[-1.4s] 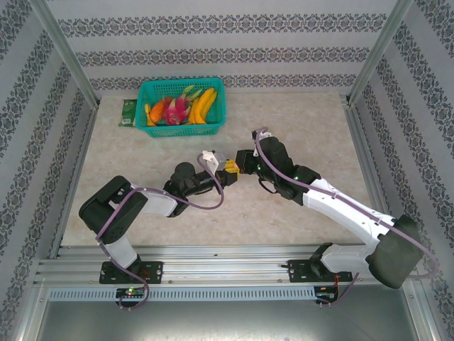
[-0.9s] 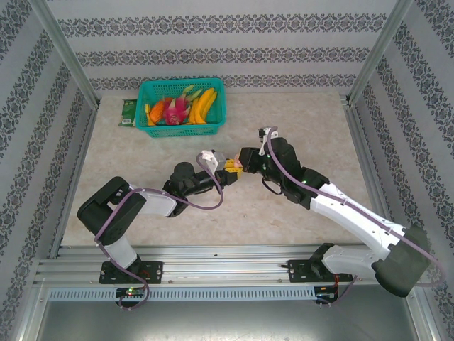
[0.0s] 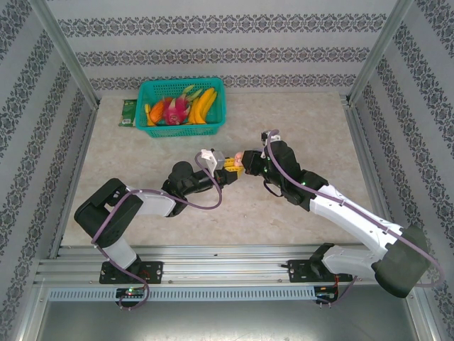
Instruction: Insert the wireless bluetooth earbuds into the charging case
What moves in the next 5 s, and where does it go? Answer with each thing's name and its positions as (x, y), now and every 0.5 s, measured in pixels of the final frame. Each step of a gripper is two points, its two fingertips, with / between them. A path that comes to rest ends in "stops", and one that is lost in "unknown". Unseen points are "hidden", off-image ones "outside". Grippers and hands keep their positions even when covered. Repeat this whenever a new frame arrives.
pink earbud charging case: (241, 160) (242, 161) (242, 162) (243, 160) (243, 158) hidden hidden (221, 163) stops
robot's left gripper: (240, 164)/(242, 167) (240, 164)/(242, 167) (241, 166)/(243, 170) (241, 166)/(243, 169) (242, 163)/(244, 166) (239, 150)/(242, 152) (223, 165)/(226, 165) (215, 166)/(224, 162) (177, 155)/(197, 146) (128, 151)/(156, 150) (128, 165)/(153, 165)
robot's right gripper: (245, 155)/(247, 155) (255, 144)/(261, 146) (243, 132)/(248, 133) (233, 148)/(237, 149) (240, 151)/(244, 151) (268, 161)/(274, 164) (271, 164)/(278, 167) (270, 163)/(279, 168) (271, 157)/(293, 167) (300, 154)/(326, 161) (300, 161)/(325, 164)

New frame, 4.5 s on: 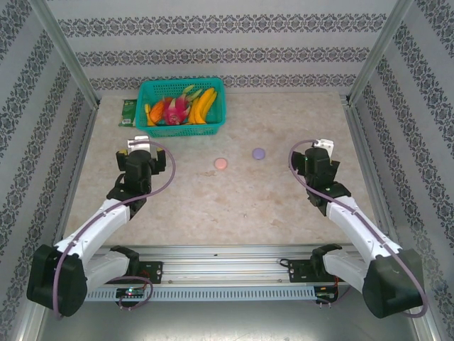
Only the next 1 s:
robot's left gripper: (128, 151)/(156, 150) (127, 165)/(153, 165) (133, 161)/(157, 161)

